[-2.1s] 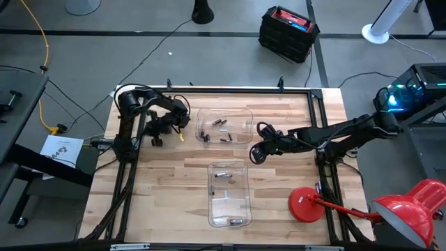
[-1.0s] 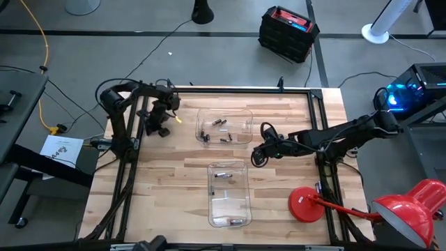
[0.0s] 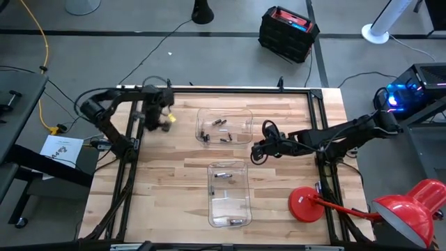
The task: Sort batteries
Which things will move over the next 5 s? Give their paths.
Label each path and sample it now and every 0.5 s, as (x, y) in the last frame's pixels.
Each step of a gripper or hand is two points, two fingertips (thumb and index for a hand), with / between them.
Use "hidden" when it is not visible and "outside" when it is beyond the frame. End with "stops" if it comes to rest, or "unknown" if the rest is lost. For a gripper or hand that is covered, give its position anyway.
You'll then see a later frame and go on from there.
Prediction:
hand on the left: outside outside outside outside outside outside (176, 240)/(168, 235) (176, 240)/(168, 235) (164, 238)/(156, 234) (165, 238)/(157, 232) outside
robot's left gripper: (147, 133)/(147, 133) (146, 133)/(146, 133) (142, 137)/(142, 137) (148, 122)/(148, 122) (159, 113)/(159, 113) (170, 96)/(171, 96) (176, 99)/(181, 98) (177, 100)/(181, 99) (169, 90)/(174, 90) (173, 93)/(178, 94) (174, 89)/(178, 92)

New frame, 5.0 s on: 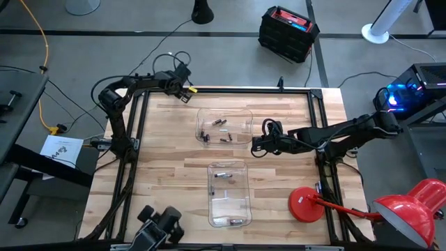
slim silver battery: hidden (171, 104) (167, 109) hidden hidden hidden hidden hidden hidden (245, 103) (245, 103)
robot's left gripper: (174, 89)/(178, 92) (175, 100)/(179, 103) (166, 107)/(168, 108) (164, 115)/(167, 115) (160, 112)/(162, 114) (165, 110)/(166, 113) (164, 115)/(164, 117) (169, 116)/(170, 116) (182, 133)/(182, 133) (181, 136)/(182, 137) (179, 102)/(184, 106)
robot's right gripper: (256, 140)/(256, 140) (256, 140)/(256, 140) (256, 139)/(256, 139) (256, 139)/(256, 139) (256, 139)/(256, 139) (256, 138)/(256, 138) (256, 139)/(256, 139) (256, 139)/(256, 139) (260, 133)/(260, 133) (259, 125)/(259, 125) (243, 94)/(249, 89)

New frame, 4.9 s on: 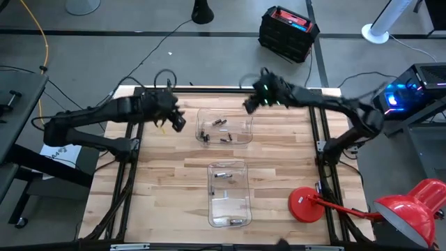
hand on the right: outside outside (266, 226)/(269, 217) (269, 224)/(272, 216) (267, 225)/(267, 217) (266, 226)/(265, 218) (269, 228)/(269, 220) (275, 230)/(276, 221) (278, 231)/(280, 222) outside outside
robot's left gripper: (179, 109)/(184, 113) (183, 100)/(187, 105) (184, 93)/(189, 97) (184, 88)/(189, 92) (184, 89)/(189, 93) (184, 93)/(188, 97) (186, 98)/(190, 102) (186, 98)/(190, 102) (187, 90)/(191, 95) (187, 84)/(191, 90) (191, 91)/(194, 97)
robot's right gripper: (245, 101)/(251, 97) (250, 100)/(252, 93) (252, 101)/(251, 93) (257, 97)/(256, 90) (249, 103)/(246, 97) (244, 107)/(242, 100) (245, 105)/(245, 100) (248, 109)/(248, 105) (260, 96)/(260, 96) (242, 127)/(242, 127) (235, 181)/(234, 179)

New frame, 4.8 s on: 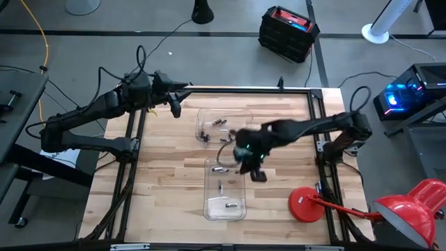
robot's left gripper: (188, 85)/(192, 91) (195, 106)/(197, 111) (192, 123)/(194, 128) (192, 120)/(195, 127) (192, 117)/(195, 124) (192, 114)/(195, 121) (191, 110)/(195, 116) stops
robot's right gripper: (242, 172)/(242, 172) (233, 186)/(232, 179) (273, 188)/(272, 179) (321, 185)/(321, 185) (323, 191)/(323, 191) (318, 187)/(318, 187) (315, 183)/(315, 183) (304, 177)/(304, 177) (318, 186)/(318, 186) (310, 179)/(310, 179) (305, 182)/(305, 182)

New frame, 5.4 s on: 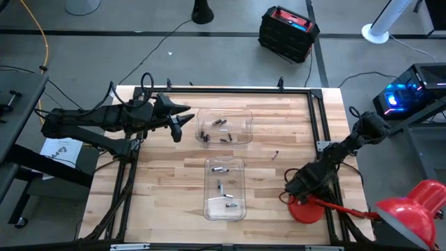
slim silver battery: (275, 155) (270, 151) (266, 149) (263, 147) stops
red desk lamp: (376, 212) (374, 213) (371, 212) (370, 213) (369, 215) stops
robot's right gripper: (322, 197)/(322, 197) (324, 199)/(324, 199) (313, 186)/(313, 186) (304, 176)/(304, 176) (307, 160)/(307, 160) (308, 168)/(308, 168) (309, 169)/(309, 169) (313, 167)/(313, 167) (313, 168)/(313, 168) (312, 150)/(312, 150) (303, 138)/(303, 138)

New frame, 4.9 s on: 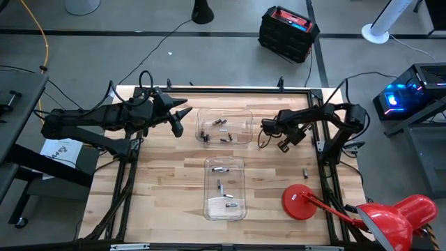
robot's left gripper: (187, 100)/(192, 107) (187, 99)/(191, 106) (187, 100)/(191, 107) (187, 100)/(191, 107) (187, 99)/(191, 107) (184, 106)/(188, 113) (185, 126)/(189, 131) (186, 129)/(190, 134) (189, 127)/(193, 132) stops
robot's right gripper: (300, 140)/(300, 140) (316, 138)/(316, 138) (313, 142)/(313, 142) (315, 144)/(315, 144) (294, 134)/(294, 134) (273, 148)/(273, 148) (263, 215)/(263, 215) (258, 214)/(258, 214) (258, 212)/(259, 211) (262, 194)/(265, 185) (260, 196)/(262, 188)

